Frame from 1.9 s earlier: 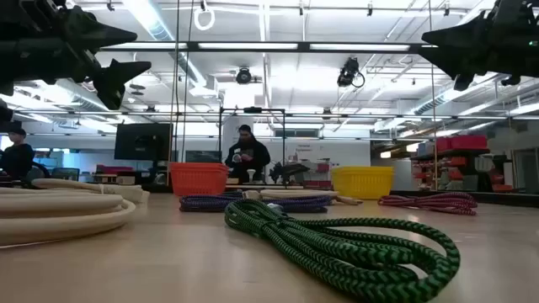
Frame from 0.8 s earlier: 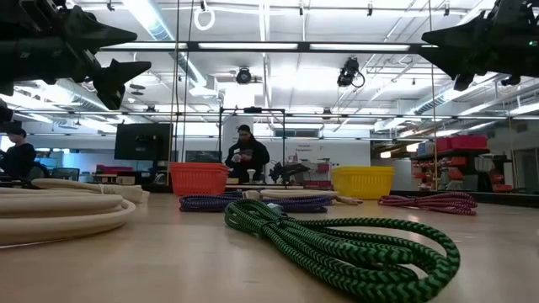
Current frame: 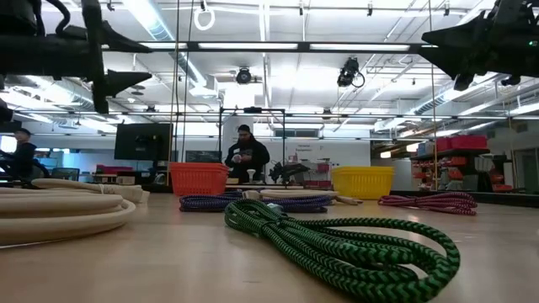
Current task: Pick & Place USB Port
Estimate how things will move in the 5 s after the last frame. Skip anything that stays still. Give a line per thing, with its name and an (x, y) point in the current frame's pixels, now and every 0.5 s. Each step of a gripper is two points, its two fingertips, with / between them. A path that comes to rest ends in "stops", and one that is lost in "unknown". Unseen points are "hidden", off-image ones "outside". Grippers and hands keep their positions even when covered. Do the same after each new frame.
red braided cable: (427, 203) (427, 203) (427, 203) (427, 203) (427, 203) (427, 203) (427, 203) (429, 203) (430, 203) (429, 202) (424, 181)
robot's left gripper: (152, 76)/(154, 53) (135, 88)/(140, 66) (142, 84)/(147, 63) (145, 86)/(150, 64) (152, 74)/(152, 49) (151, 77)/(152, 53) (153, 85)/(155, 62) stops
robot's right gripper: (420, 39)/(417, 52) (425, 28)/(423, 43) (436, 8)/(427, 30) (415, 56)/(414, 76) (425, 7)/(418, 30) (380, 101)/(385, 106) (399, 182)/(405, 185) (414, 202)/(422, 207) (412, 206)/(420, 210) (414, 212)/(417, 213) (427, 198)/(427, 198)

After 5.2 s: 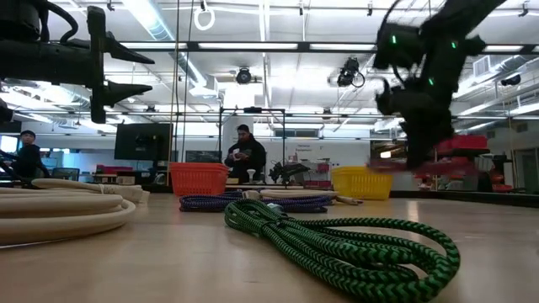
red braided cable: (422, 167) (355, 98) (293, 38) (276, 30) (269, 24) (258, 28) (231, 71) (216, 107) (210, 139) (205, 164) hidden
robot's left gripper: (153, 88)/(156, 64) (153, 87)/(155, 63) (155, 55)/(151, 29) (204, 24)/outside (254, 6)/outside (259, 3)/(260, 2) (244, 50)/(244, 50) (212, 93)/(212, 92) (209, 134)/(209, 134) (202, 158)/(205, 157) (198, 158)/(209, 151)
robot's right gripper: (402, 162)/(402, 162) (340, 44)/(340, 44) (285, 38)/(285, 38) (253, 5)/(253, 6) (252, 4)/(252, 4) (253, 5)/(253, 6) (259, 16)/(262, 36) (256, 8)/(259, 30) outside/(256, 23) (253, 3)/(258, 26) (254, 11)/(259, 32)

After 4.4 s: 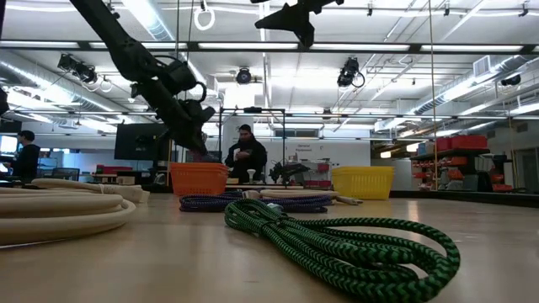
black cable: (255, 196) (255, 196) (255, 196) (255, 196) (255, 196) (255, 196) (258, 189) (267, 171) (275, 153) (254, 103) (217, 114)
robot's left gripper: (204, 156)/(205, 155) (194, 160)/(205, 154) (214, 125)/(223, 114) (204, 150)/(216, 143) (215, 179)/(228, 173) (219, 182)/(233, 177) (226, 190)/(240, 185) (226, 205)/(234, 204) (266, 161)/(268, 161) (247, 105)/(249, 105) (216, 121)/(217, 120)
robot's right gripper: (253, 3)/(257, 26) (253, 7)/(258, 29) (261, 34)/(268, 50) (262, 34)/(268, 50) (262, 29)/(266, 47) (262, 29)/(266, 47) (262, 29)/(266, 47) (262, 28)/(266, 46) (262, 30)/(267, 48) (278, 26)/(284, 40) (287, 25)/(294, 38)

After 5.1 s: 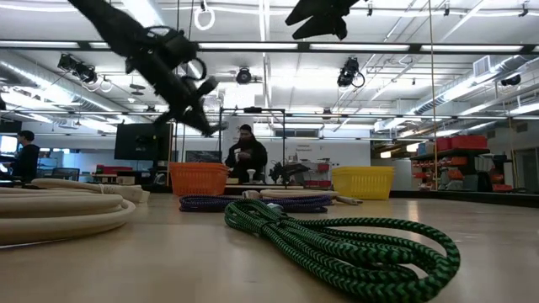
black cable: (209, 129) (203, 142) (198, 156) (195, 164) hidden hidden hidden hidden hidden hidden hidden
white coiled cable: (302, 197) (302, 197) (302, 197) (302, 197) (302, 197) (302, 197) (302, 197) (302, 197) (302, 197) (302, 197) (318, 198)
robot's left gripper: (208, 134)/(209, 132) (199, 152)/(201, 151) (199, 161)/(201, 160) (198, 162)/(204, 159) (195, 164)/(206, 158) (222, 135)/(233, 122) (225, 113)/(235, 101) (233, 108)/(244, 97) stops
robot's right gripper: (287, 25)/(294, 38) (286, 23)/(293, 36) (286, 23)/(293, 36) (286, 23)/(292, 36) (286, 23)/(292, 36) (286, 24)/(292, 36) (319, 93)/(323, 102) (325, 150)/(328, 162) (299, 162)/(303, 170) (317, 197)/(317, 200) (319, 212)/(320, 213)

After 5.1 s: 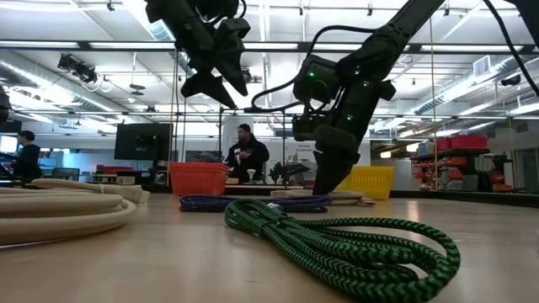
white coiled cable: (321, 198) (312, 118) (310, 73) (320, 80) (328, 99) (342, 116) (355, 126) (352, 134) (352, 151) (355, 155) (356, 159)
robot's left gripper: (234, 108)/(245, 96) (234, 108)/(245, 96) (237, 106)/(248, 94) (244, 101)/(255, 89) stops
robot's right gripper: (319, 212)/(319, 212) (291, 134)/(292, 135) (315, 49)/(315, 49) (316, 54)/(316, 54) (312, 85)/(312, 85) (338, 95)/(338, 96) (345, 108)/(345, 108) (341, 125)/(341, 125) (340, 144)/(340, 144) stops

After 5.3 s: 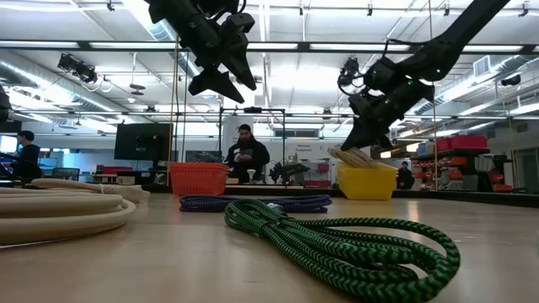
robot's left gripper: (243, 102)/(254, 90) (243, 102)/(254, 89) (243, 102)/(254, 89) (243, 102)/(254, 89) (243, 102)/(254, 89) (243, 102)/(254, 89) (243, 102)/(253, 90) (244, 101)/(254, 89) (157, 124)/(166, 117) (87, 167)/(100, 166) (105, 194)/(122, 191)
robot's right gripper: (344, 152)/(344, 152) (343, 152)/(343, 152) (341, 150)/(345, 154) (338, 146)/(345, 153) (339, 147)/(347, 155) (349, 131)/(358, 140) (358, 42)/(360, 61) (340, 46)/(339, 65) (319, 22)/(319, 38) (317, 16)/(317, 31) (316, 14)/(316, 29)

